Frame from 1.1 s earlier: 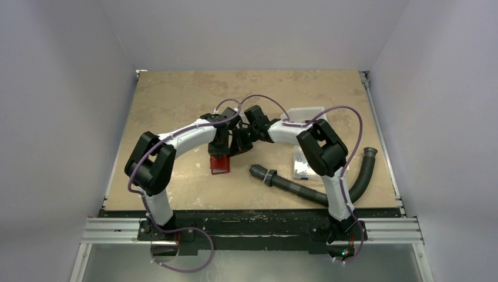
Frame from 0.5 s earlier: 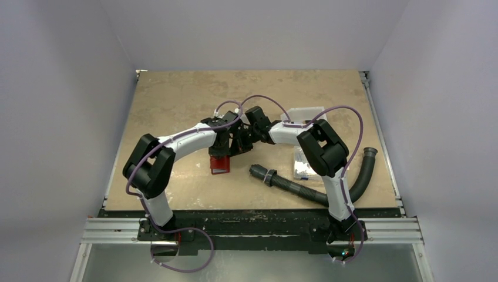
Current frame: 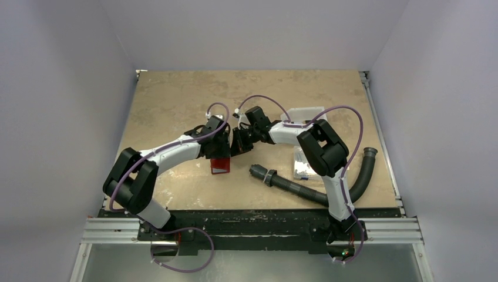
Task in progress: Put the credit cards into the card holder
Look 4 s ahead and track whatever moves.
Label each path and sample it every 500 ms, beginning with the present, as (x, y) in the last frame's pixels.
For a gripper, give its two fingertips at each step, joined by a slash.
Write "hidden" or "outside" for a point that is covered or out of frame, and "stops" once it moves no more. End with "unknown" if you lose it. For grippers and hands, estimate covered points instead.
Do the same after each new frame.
red card holder: (220, 164) (220, 164) (220, 164) (220, 164) (218, 162) (214, 163) (202, 166) (186, 170) (166, 184)
robot's left gripper: (221, 158)/(230, 157) (222, 158)/(229, 157) (223, 158)/(228, 159) (225, 160)/(228, 161) (226, 153)/(233, 155) (212, 120)/(225, 120) (200, 127)/(213, 128) (190, 125)/(204, 125) (178, 120)/(192, 118)
robot's right gripper: (228, 157)/(228, 157) (229, 157)/(229, 157) (229, 157)/(229, 157) (230, 158)/(230, 158) (229, 157)/(229, 157) (219, 158)/(227, 156) (216, 160)/(223, 159) (186, 166)/(188, 165) (168, 178)/(174, 175)

